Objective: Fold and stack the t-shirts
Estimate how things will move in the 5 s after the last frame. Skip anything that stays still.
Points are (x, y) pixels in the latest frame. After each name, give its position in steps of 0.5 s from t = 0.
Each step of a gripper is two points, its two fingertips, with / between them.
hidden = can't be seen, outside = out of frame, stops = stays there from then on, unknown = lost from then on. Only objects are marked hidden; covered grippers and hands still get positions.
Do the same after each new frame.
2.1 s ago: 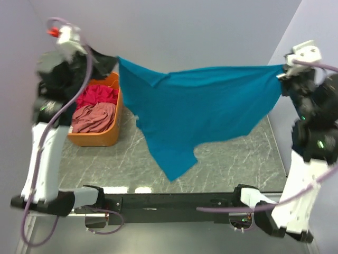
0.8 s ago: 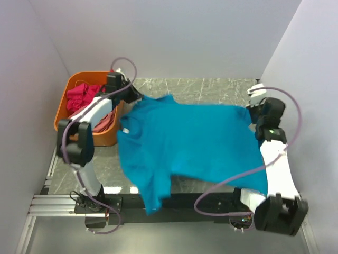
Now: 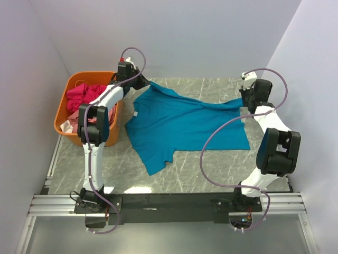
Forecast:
teal t-shirt: (181, 124) (186, 118) (191, 92) (173, 135) (180, 151) (183, 145) (185, 137) stops
robot's left gripper: (150, 83)/(150, 83) (140, 71)/(140, 71) (69, 37)/(69, 37) (47, 46)/(47, 46) (121, 66)/(121, 66) (147, 81)/(147, 81) (149, 74)/(149, 74) (149, 86)/(149, 86) (147, 80)/(147, 80) (146, 86)/(146, 86) (144, 91)/(144, 91)
robot's right gripper: (245, 98)/(245, 98) (256, 86)/(256, 86) (321, 73)/(321, 73) outside (272, 90)/(272, 90) (241, 102)/(241, 102) (243, 91)/(243, 91) (241, 95)/(241, 95) (241, 98)/(241, 98) (243, 102)/(243, 102) (243, 103)/(243, 103)

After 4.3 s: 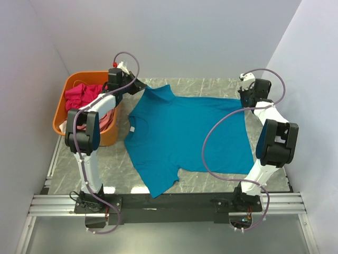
teal t-shirt: (186, 137) (186, 137) (186, 138) (186, 139) (185, 139) (186, 139) (187, 140) (187, 142) stops
robot's left gripper: (147, 86)/(147, 86) (145, 89)/(145, 89) (143, 90)/(143, 90) (142, 92)/(142, 92) (141, 93)/(141, 93) (141, 95)/(141, 95) (143, 98)/(143, 98) (145, 105)/(145, 105) (144, 105)/(144, 105) (143, 107)/(143, 107) (141, 107)/(141, 107)
robot's right gripper: (242, 100)/(242, 100) (243, 103)/(243, 103) (244, 105)/(244, 105) (245, 105)/(245, 105) (246, 105)/(246, 105) (247, 102)/(247, 102) (247, 102)/(247, 102) (246, 106)/(246, 106) (245, 109)/(245, 109) (246, 111)/(246, 111) (248, 111)/(248, 111)

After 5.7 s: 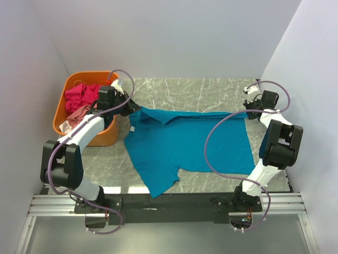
robot's right gripper: (248, 113)/(248, 113) (249, 114)/(249, 114) (249, 119)/(255, 117) (236, 124)/(241, 119) (183, 129)/(184, 122) (164, 135)/(168, 132) (158, 137)/(163, 137) (159, 130)/(164, 132) (159, 130)/(164, 132) (159, 129)/(163, 131) (159, 128)/(162, 130)

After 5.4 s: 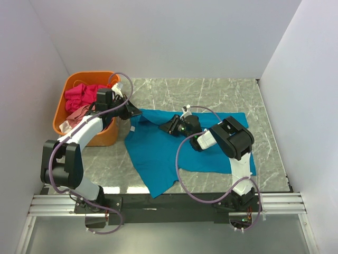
robot's left gripper: (141, 112)/(141, 112) (141, 112)/(141, 112) (141, 112)/(141, 112) (142, 112)/(142, 112) (142, 112)/(142, 112) (142, 112)/(142, 112) (142, 113)/(142, 113) (142, 113)/(142, 113) (144, 119)/(144, 119) (145, 127)/(145, 127) (144, 130)/(144, 130)
robot's right gripper: (159, 126)/(161, 128) (160, 126)/(162, 127) (160, 127)/(163, 129) (159, 127)/(162, 129) (160, 127)/(162, 128) (162, 124)/(162, 124) (163, 126)/(163, 126) (166, 130)/(166, 130) (167, 131)/(167, 131) (168, 136)/(168, 136) (168, 140)/(168, 140)

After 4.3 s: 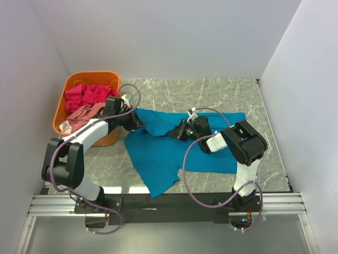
robot's left gripper: (145, 126)/(145, 126) (144, 129)/(144, 129) (144, 135)/(144, 135) (142, 139)/(146, 137) (140, 126)/(148, 123) (142, 114)/(151, 111) (140, 109)/(146, 107) (137, 113)/(143, 112) (138, 110)/(138, 110) (135, 106)/(135, 106) (134, 104)/(134, 104)
robot's right gripper: (168, 134)/(168, 134) (168, 140)/(168, 140) (168, 140)/(168, 140) (167, 141)/(169, 141) (173, 135)/(175, 134) (186, 130)/(188, 128) (215, 115)/(218, 112) (218, 114)/(221, 113) (225, 115)/(228, 113) (237, 121)/(242, 121) (239, 112)/(243, 113)

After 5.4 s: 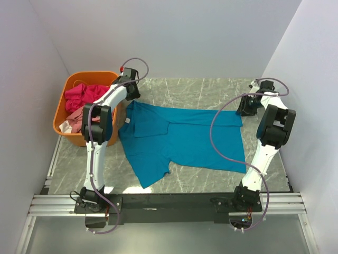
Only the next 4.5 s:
teal t-shirt: (178, 140) (178, 140) (182, 137) (190, 132) (192, 131) stops
robot's left gripper: (133, 99)/(137, 98) (133, 84)/(139, 82) (128, 79)/(134, 77) (122, 102)/(134, 98) (132, 129)/(144, 130) (154, 135)/(160, 152) (165, 177)/(164, 183) (166, 177)/(164, 182) (166, 174)/(165, 179) (164, 175)/(164, 175)
robot's right gripper: (236, 114)/(241, 115) (234, 115)/(237, 116) (238, 110)/(238, 110) (246, 103)/(246, 103) (236, 98)/(242, 98) (201, 124)/(204, 117) (208, 144)/(213, 129) (211, 146)/(215, 132) (211, 148)/(215, 133) (215, 149)/(219, 134)

